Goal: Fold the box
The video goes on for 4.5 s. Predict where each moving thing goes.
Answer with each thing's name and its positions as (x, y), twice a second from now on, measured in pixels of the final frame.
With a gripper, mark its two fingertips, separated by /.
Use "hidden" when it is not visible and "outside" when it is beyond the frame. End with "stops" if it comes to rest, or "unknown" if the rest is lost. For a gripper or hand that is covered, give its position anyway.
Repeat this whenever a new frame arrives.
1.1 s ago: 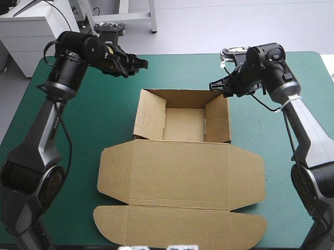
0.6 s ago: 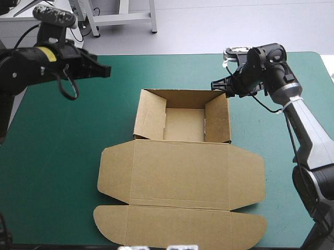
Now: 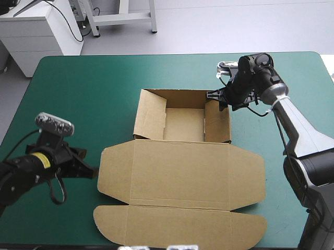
brown cardboard box: (181, 167) (189, 164) (225, 158) (284, 150) (290, 153) (288, 150) (285, 148) stops
left gripper: (86, 155)/(83, 151) (85, 184)/(83, 181) (85, 201)/(82, 198) stops
right gripper: (220, 110)/(234, 109) (227, 111)/(234, 110) (231, 111)/(234, 111) outside outside outside outside (283, 178)/(287, 176) (279, 206)/(282, 204) (276, 212)/(279, 211)

